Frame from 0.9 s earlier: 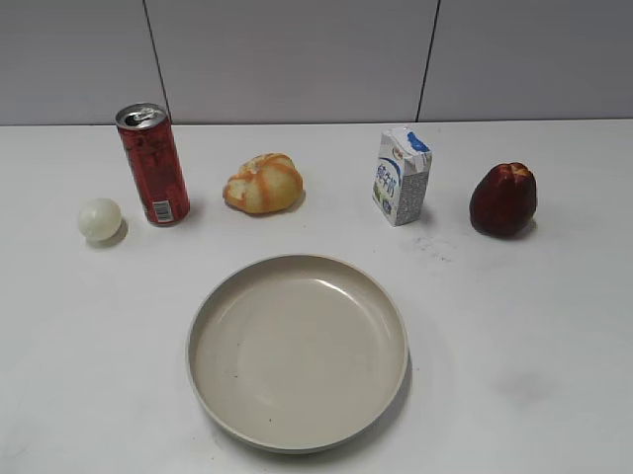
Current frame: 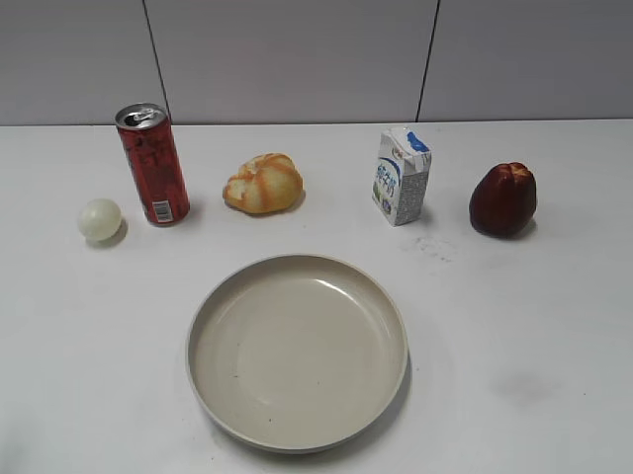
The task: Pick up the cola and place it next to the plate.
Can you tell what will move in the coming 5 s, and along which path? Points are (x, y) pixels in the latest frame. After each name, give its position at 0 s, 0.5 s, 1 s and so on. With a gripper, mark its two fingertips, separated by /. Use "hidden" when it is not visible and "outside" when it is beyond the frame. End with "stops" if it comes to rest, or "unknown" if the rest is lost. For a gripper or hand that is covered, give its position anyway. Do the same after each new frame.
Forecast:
red cola can: (153, 164) (153, 164) (154, 164) (157, 162) (160, 158) (162, 155) (161, 155) (161, 155) (145, 125) (111, 113) (97, 238)
robot's left gripper: outside outside (99, 24)/(161, 39) (139, 99)/(192, 117) (160, 123)/(210, 133) (158, 92)/(209, 103) (168, 124)/(217, 134) (175, 138)/(217, 147) (167, 118)/(206, 127) (90, 63)/(141, 70) (72, 223)/(131, 231)

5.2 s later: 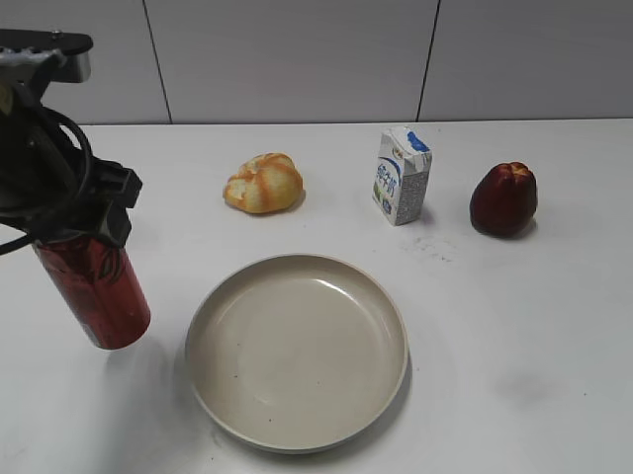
red cola can: (93, 277) (94, 315) stops
robot's left gripper: (77, 250)/(136, 261) (72, 307)/(131, 317) (82, 297)/(140, 306) (80, 299)/(141, 307) (67, 289)/(145, 300) (34, 199)/(119, 212) outside/(34, 146) outside outside outside outside

